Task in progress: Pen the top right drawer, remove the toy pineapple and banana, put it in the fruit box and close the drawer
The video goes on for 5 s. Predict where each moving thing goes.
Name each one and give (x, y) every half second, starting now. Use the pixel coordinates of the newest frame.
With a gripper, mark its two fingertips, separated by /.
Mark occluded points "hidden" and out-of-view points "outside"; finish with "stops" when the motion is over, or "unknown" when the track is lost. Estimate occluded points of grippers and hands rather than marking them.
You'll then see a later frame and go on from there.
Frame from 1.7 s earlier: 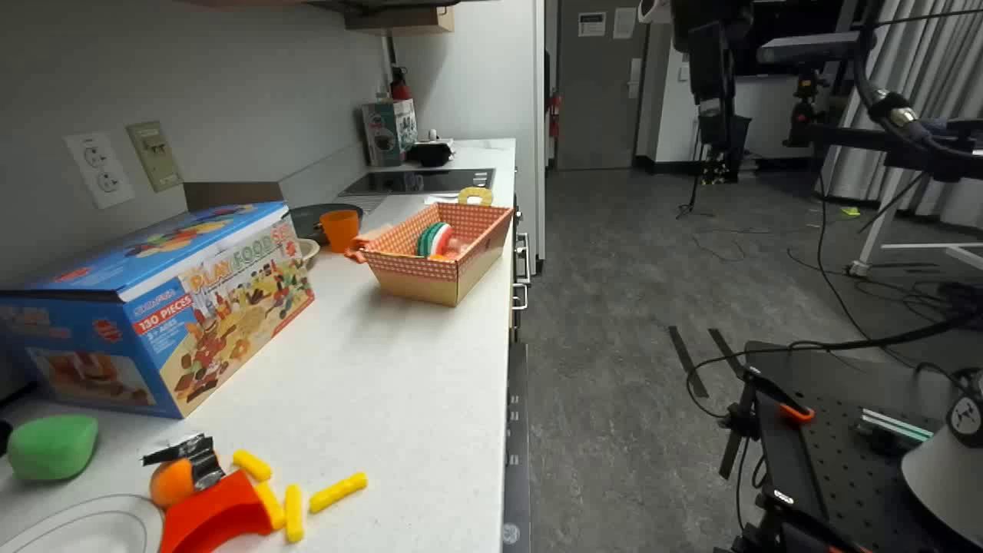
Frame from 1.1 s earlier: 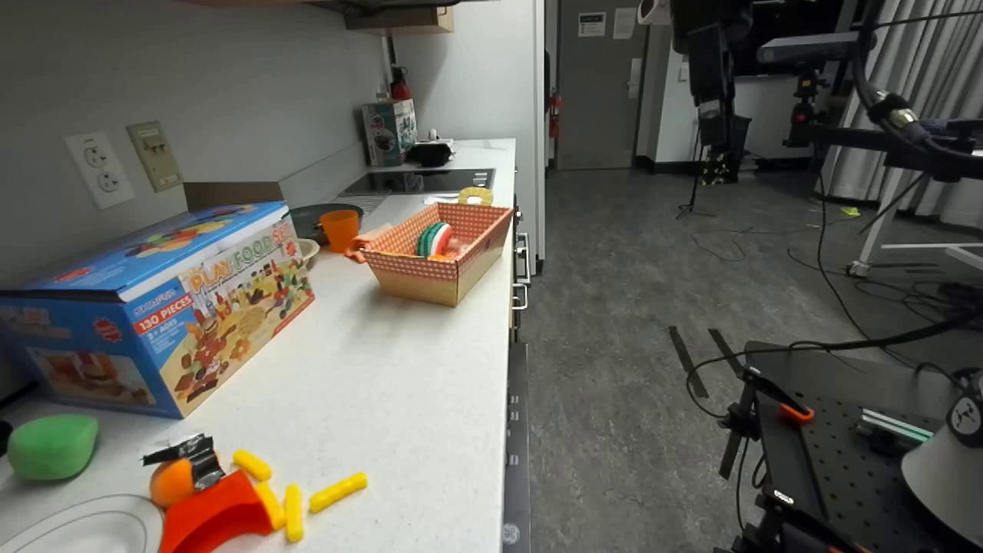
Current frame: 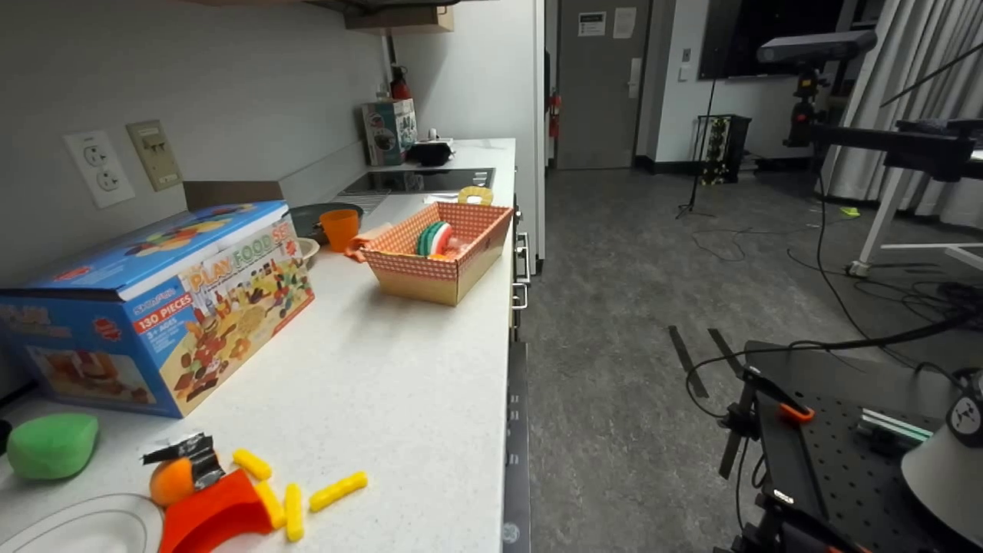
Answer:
gripper: outside (708, 20)/outside (655, 136)/(612, 137) (647, 156)/(603, 157) (634, 187)/(588, 187) (608, 244)/(565, 242) (603, 251)/(561, 248) (610, 263)/(570, 261) (607, 278)/(569, 275) (596, 279)/(558, 274) (588, 288)/(551, 283)

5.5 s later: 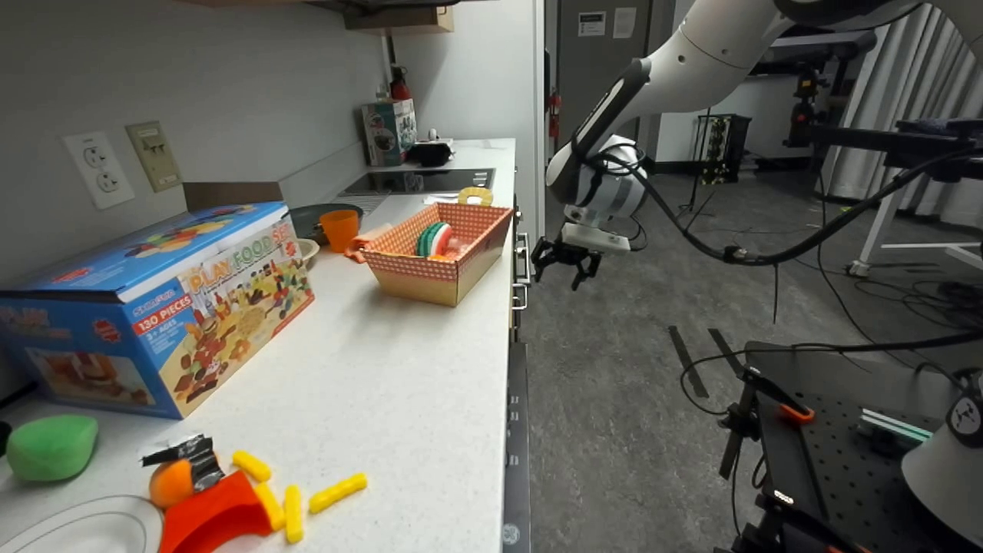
white drawer with wooden front: (511, 301) (511, 301) (511, 301) (516, 302) (529, 303) (544, 304) (543, 304) (541, 304) (545, 304) (552, 304) (559, 304)
plush toy banana: hidden hidden hidden hidden (518, 294) (541, 293) (537, 293) (533, 293) (541, 293) (553, 293) (565, 293)
gripper: (572, 288)/(538, 281) (561, 294)/(527, 285) (557, 302)/(524, 293) (565, 305)/(531, 297) (591, 305)/(557, 297) (620, 304)/(585, 296) (607, 267)/(574, 254) (581, 245)/(550, 229) (584, 270)/(549, 262) (599, 273)/(562, 273) (630, 271)/(592, 276)

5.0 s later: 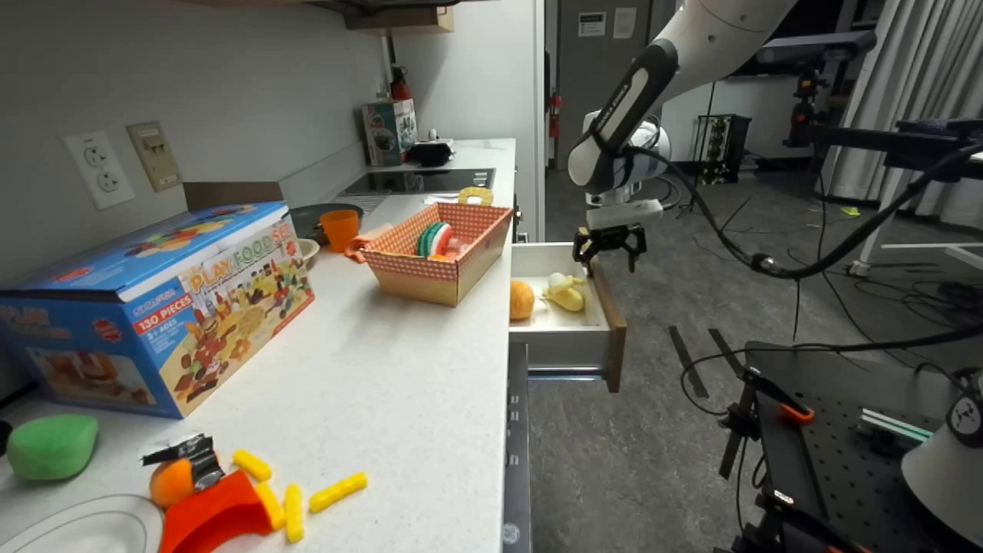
white drawer with wooden front: (559, 304) (572, 304) (584, 304) (596, 304) stops
plush toy pineapple: (505, 301) (523, 301) (541, 301) (558, 301) (558, 301) (558, 301) (559, 301) (562, 301) (559, 285) (556, 265) (541, 212)
plush toy banana: (565, 293) (583, 293) (601, 292) (617, 292) stops
gripper: (630, 271)/(592, 276) (677, 271)/(638, 283) (683, 249)/(645, 264) (640, 207)/(603, 222) (592, 236)/(555, 242) (579, 266)/(544, 271) (579, 284)/(545, 290) (580, 290)/(554, 295) (567, 291)/(558, 293) (562, 257)/(555, 258) (548, 203)/(541, 203)

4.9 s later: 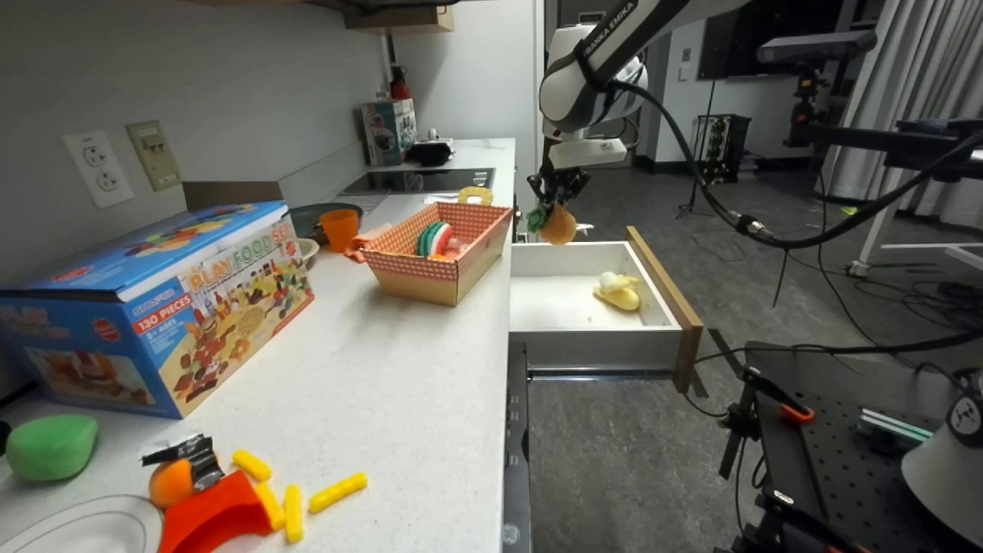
plush toy pineapple: (553, 224) (508, 179) (453, 172) (454, 209) (453, 238) stops
plush toy banana: (617, 292) (617, 292) (617, 292) (617, 292) (617, 292) (617, 292) (617, 292) (617, 292) (617, 292) (611, 289) (580, 257)
gripper: (558, 216)/(551, 217) (513, 166)/(506, 166) (461, 164)/(454, 163) (472, 180)/(449, 176) (504, 173)/(469, 169) (585, 199)/(552, 203) (617, 242)/(583, 247) (633, 268)/(598, 275) (626, 279)/(593, 285) (611, 286)/(598, 288) (590, 274)/(587, 274)

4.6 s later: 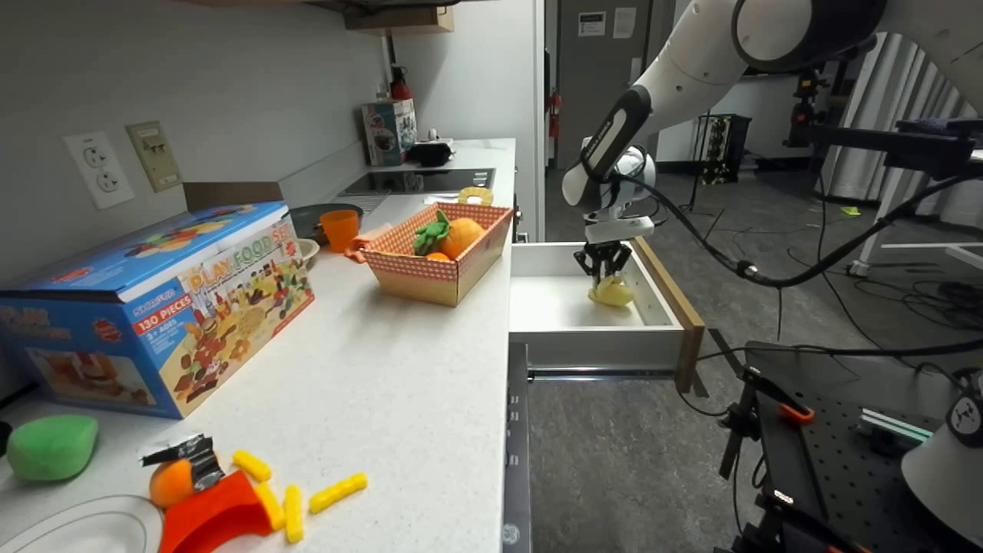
plush toy banana: (610, 289) (573, 249) (536, 209) (498, 172) (447, 176) (453, 198) (447, 206) stops
gripper: (607, 286)/(599, 287) (585, 266)/(582, 266) (553, 207)/(550, 207) (494, 159)/(491, 158) (444, 161)/(440, 160) (473, 178)/(448, 171) (526, 183)/(489, 178) (611, 211)/(575, 216) (659, 226)/(624, 240) (660, 230)/(625, 245) (693, 229)/(663, 249)

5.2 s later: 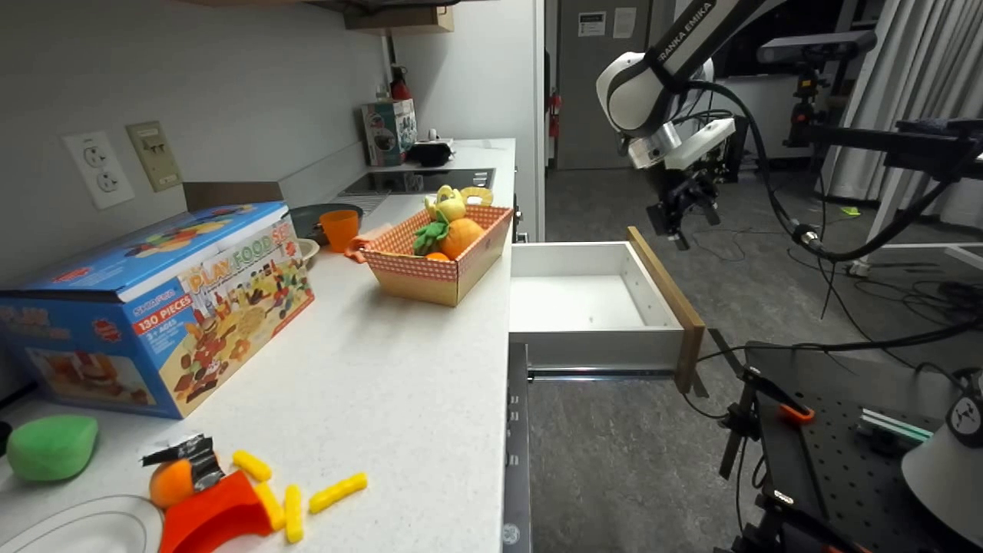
gripper: (714, 224)/(685, 248) (737, 241)/(712, 266) (740, 258)/(716, 284) (742, 268)/(718, 294) (744, 270)/(721, 296) (744, 270)/(721, 296) (730, 276)/(708, 303) (711, 282)/(691, 305) (681, 287)/(662, 307) (658, 284)/(643, 303) (666, 281)/(663, 300)

